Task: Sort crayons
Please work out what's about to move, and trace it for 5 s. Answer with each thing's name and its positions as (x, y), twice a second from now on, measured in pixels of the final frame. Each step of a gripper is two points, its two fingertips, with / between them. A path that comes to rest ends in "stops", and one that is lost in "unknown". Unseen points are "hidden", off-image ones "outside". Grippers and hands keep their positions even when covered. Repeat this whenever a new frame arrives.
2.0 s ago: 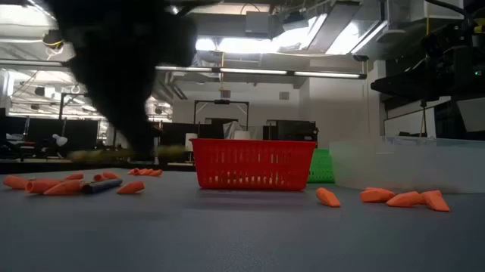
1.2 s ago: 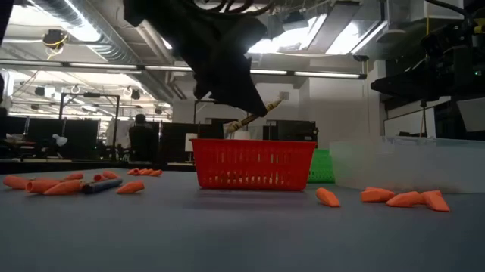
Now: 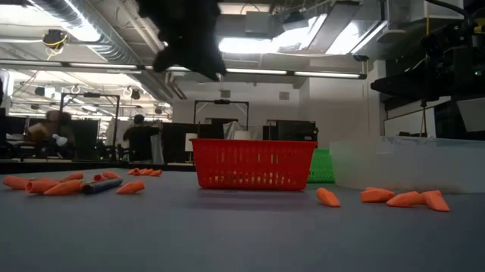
dark blue crayon: (103, 185) (103, 185) (103, 185) (103, 185) (102, 186) (125, 180) (173, 130) (269, 72) (293, 82) (291, 120) hidden
robot's left gripper: (221, 80)/(226, 75) (134, 110)/(144, 106) (109, 159)/(120, 158) (104, 186)/(116, 186) (113, 186)/(117, 186) (132, 180)/(133, 180) (172, 132)/(172, 132) (271, 71)/(271, 71) (295, 78)/(295, 77) (290, 123)/(291, 122) (289, 125)/(293, 124)

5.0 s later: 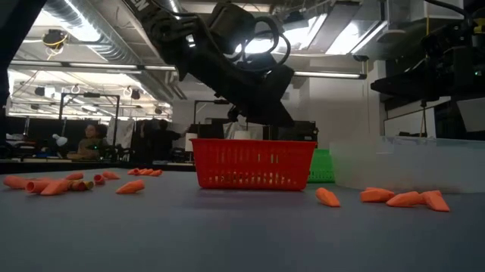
orange eraser cap: (48, 183) (48, 183) (48, 183) (48, 183) (48, 183) (48, 183) (48, 183) (46, 183) (47, 181) (51, 178) (54, 175)
robot's left gripper: (289, 125)/(293, 124) (285, 115)/(290, 112) (214, 120)/(216, 113) (95, 138)/(86, 134) (56, 152)/(41, 152) (49, 186)/(35, 188) (51, 185)/(37, 188) (69, 171)/(57, 173) (45, 180)/(31, 183) (47, 189)/(35, 192) (48, 190)/(48, 191)

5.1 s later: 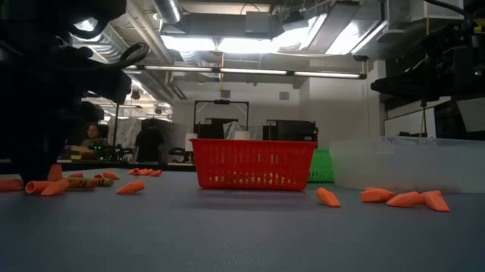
red-orange crayon: (58, 182) (94, 161) (201, 127) (257, 97) (268, 87) (266, 115) hidden hidden hidden hidden hidden
robot's left gripper: (51, 187)/(50, 187) (96, 161)/(95, 161) (190, 131)/(190, 131) (257, 98)/(258, 98) (268, 84)/(269, 84) (267, 118)/(268, 118) (264, 125)/(268, 125) (269, 108)/(272, 107) (223, 107)/(224, 104) (139, 144)/(137, 142) (76, 172)/(68, 172)

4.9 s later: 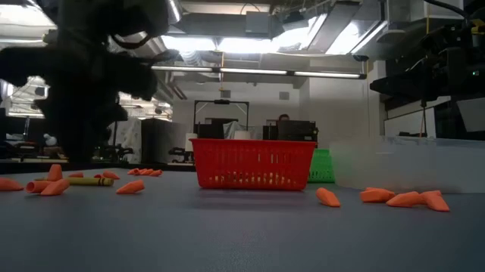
yellow crayon: (75, 181) (72, 181) (83, 176) (143, 126) (215, 90) hidden hidden hidden hidden hidden hidden
robot's left gripper: (86, 166)/(79, 165) (47, 191)/(39, 192) (58, 186)/(58, 186) (126, 132)/(126, 132) (215, 95)/(215, 94) (240, 79)/(240, 76) (261, 18)/(262, 15) outside (149, 16)/(149, 16) (129, 40)/(129, 40) (130, 70)/(130, 70)

